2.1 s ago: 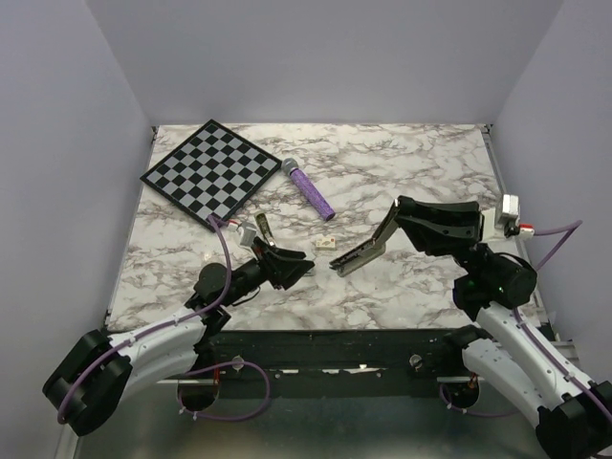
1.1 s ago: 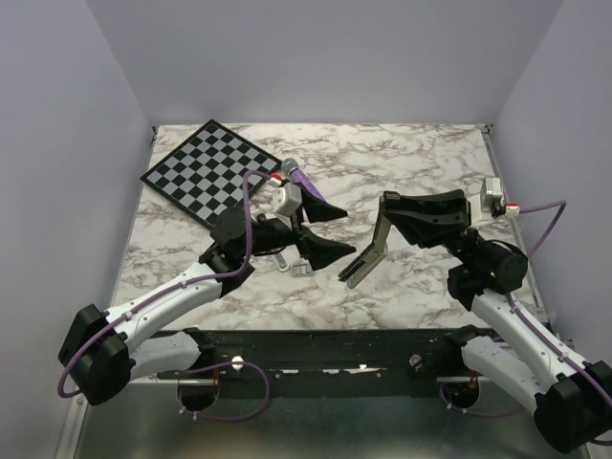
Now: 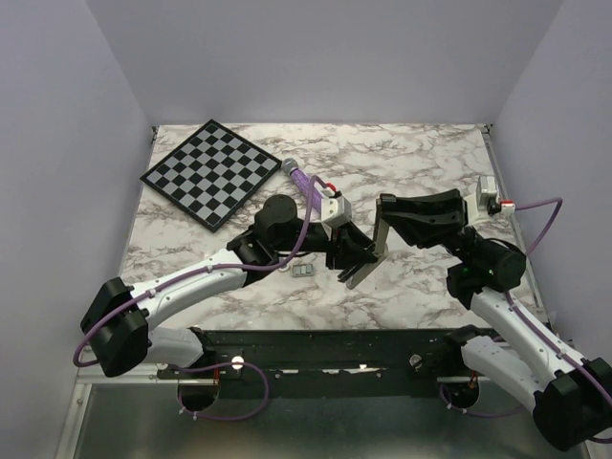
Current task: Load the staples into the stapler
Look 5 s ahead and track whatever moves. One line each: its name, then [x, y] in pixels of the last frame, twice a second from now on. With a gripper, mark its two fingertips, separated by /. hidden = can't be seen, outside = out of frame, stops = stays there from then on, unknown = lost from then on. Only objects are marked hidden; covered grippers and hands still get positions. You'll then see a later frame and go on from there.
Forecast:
large grey metal stapler: [371, 244] [370, 245] [363, 241] [343, 227] [348, 227] [350, 227] [353, 225] [358, 226] [363, 231] [370, 232] [372, 235]
robot's left gripper: [377, 244]/[378, 256] [371, 250]/[372, 255] [361, 243]/[363, 248] [350, 224]/[355, 227] [354, 228]/[358, 231] [354, 229]/[358, 232] [355, 229]/[360, 233] [349, 232]/[354, 236] [357, 231]/[361, 235] [366, 233]/[371, 235] [372, 233]/[377, 235]
robot's right gripper: [385, 210]/[385, 199] [394, 218]/[396, 207] [394, 226]/[405, 206] [398, 223]/[421, 200] [378, 209]/[401, 194] [360, 198]/[377, 186] [360, 193]/[365, 190] [376, 196]/[377, 197] [378, 197]/[382, 202] [383, 200]/[396, 211] [411, 219]/[430, 232]

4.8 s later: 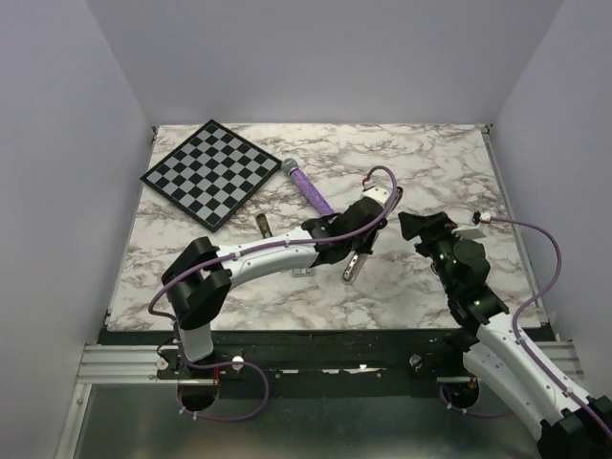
robot's left gripper: [367, 235]/[372, 237] [374, 230]/[379, 232] [365, 235]/[370, 237] [366, 232]/[371, 234] [354, 226]/[379, 232] [277, 159]/[311, 153] [203, 166]/[240, 158] [195, 169]/[233, 161] [195, 168]/[233, 160] [191, 170]/[230, 161] [184, 171]/[223, 161]
robot's right gripper: [404, 213]/[420, 225] [417, 226]/[436, 238] [416, 229]/[437, 241] [416, 230]/[437, 241] [408, 231]/[434, 241] [379, 232]/[406, 236] [350, 240]/[380, 240] [359, 254]/[390, 254] [371, 256]/[403, 256] [334, 238]/[359, 227] [304, 261]/[320, 255]

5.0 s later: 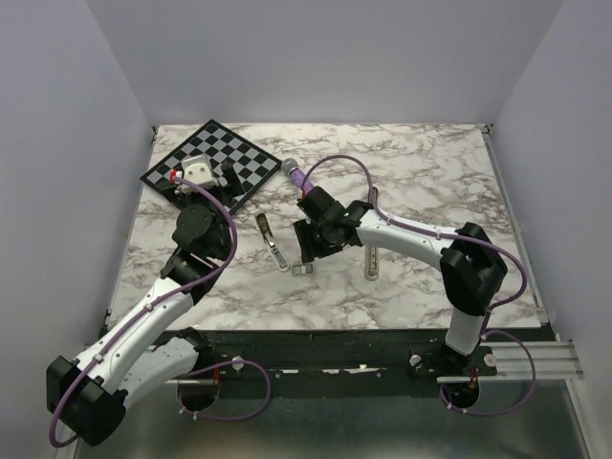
small tray of staples: [303, 270] [303, 270] [303, 270] [303, 270] [307, 270] [315, 271] stops
short silver staple strip: [310, 270] [310, 270] [310, 270] [310, 270] [313, 269] [321, 269] stops
robot's right gripper: [304, 260]/[320, 255] [309, 261]/[317, 259] [312, 263]/[315, 263] [313, 265]/[315, 265] [315, 264]/[315, 264] [326, 265]/[332, 262] [318, 261]/[325, 257] [318, 268]/[326, 265] [319, 269]/[324, 267] stops

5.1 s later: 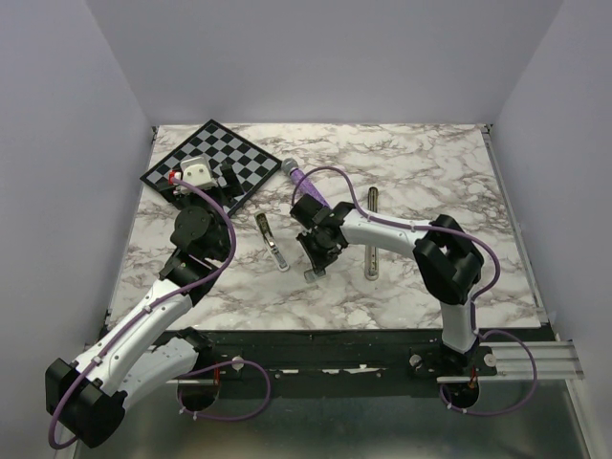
short silver staple strip: [320, 273] [320, 273] [320, 273] [321, 272] [322, 272] [322, 272] [321, 272] [322, 272] [324, 266] [334, 266] [333, 262]
robot's right gripper: [315, 271]/[320, 269] [317, 269]/[321, 267] [316, 270]/[321, 268] [318, 269]/[322, 266] [320, 269]/[324, 266] [319, 270]/[323, 267] [317, 271]/[321, 269] [318, 271]/[321, 269] [321, 261]/[321, 261] [329, 260]/[330, 260] [331, 256]/[333, 256]

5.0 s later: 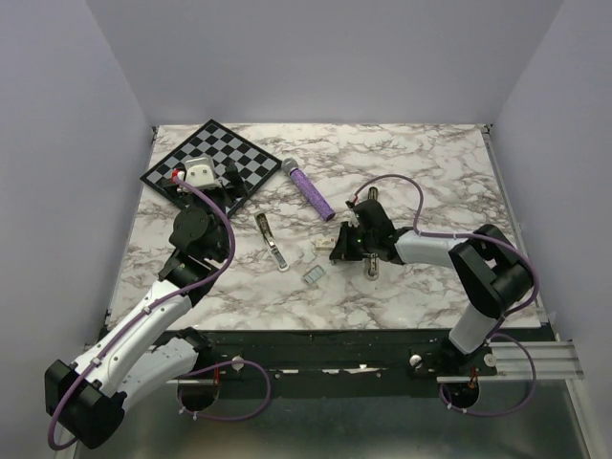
short silver staple strip: [333, 262] [334, 260] [336, 260] [333, 261] [333, 263] hidden hidden [327, 216] [325, 214] hidden hidden
robot's left gripper: [190, 167]/[230, 160] [191, 167]/[230, 160] [191, 167]/[230, 160] [191, 167]/[230, 160] [191, 167]/[230, 160] [198, 166]/[237, 162] [251, 188]/[281, 186] [304, 215]/[321, 203] [326, 212]/[332, 198] [332, 211]/[335, 201] [332, 210]/[334, 205]
robot's right gripper: [331, 257]/[333, 257] [336, 254]/[341, 254] [338, 257]/[344, 257] [328, 257]/[337, 256] [330, 260]/[338, 259] [337, 257]/[340, 257] [334, 227]/[337, 225] [330, 212]/[332, 210] [326, 213]/[328, 210] stops

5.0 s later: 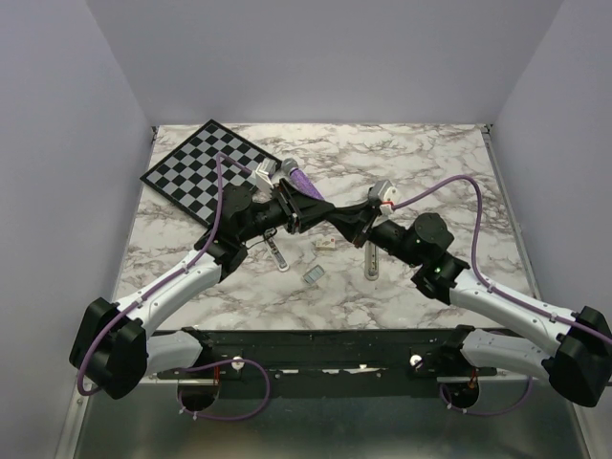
robot's left gripper: [332, 210]/[334, 205] [332, 210]/[334, 206] [328, 216]/[333, 214] [340, 256]/[346, 260] [345, 267]/[351, 271] [343, 266]/[352, 274] [341, 258]/[357, 270] [295, 208]/[325, 214] [211, 146]/[248, 138] [189, 167]/[225, 156] [176, 161]/[213, 149]
robot's right gripper: [325, 213]/[327, 210] [324, 217]/[329, 210] [340, 230]/[358, 210] [371, 230]/[402, 214] [373, 233]/[404, 218] [374, 232]/[406, 218] [379, 227]/[411, 214] [362, 227]/[394, 216] [340, 256]/[367, 243] [337, 273]/[352, 264] [338, 275]/[347, 269]

